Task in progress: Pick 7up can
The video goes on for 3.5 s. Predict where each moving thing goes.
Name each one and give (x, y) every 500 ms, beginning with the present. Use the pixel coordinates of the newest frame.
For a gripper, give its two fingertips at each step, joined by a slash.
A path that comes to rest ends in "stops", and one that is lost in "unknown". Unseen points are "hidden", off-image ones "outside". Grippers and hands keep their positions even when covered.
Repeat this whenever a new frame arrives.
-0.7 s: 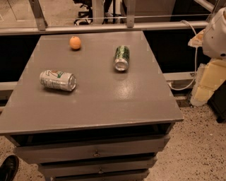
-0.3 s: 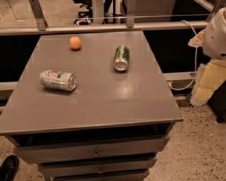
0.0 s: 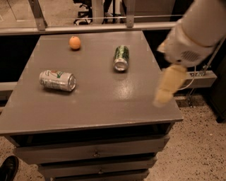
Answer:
silver 7up can: (58, 81) (58, 81) (58, 81) (58, 81) (58, 81) (56, 82) (53, 79) (55, 69)
robot gripper: (158, 105)/(159, 50) (105, 103)/(109, 52) (69, 97)/(74, 52) (51, 97)/(60, 56) (44, 97)/(55, 62) (45, 94)/(54, 72) (45, 86)/(51, 73) (46, 75)/(51, 63)

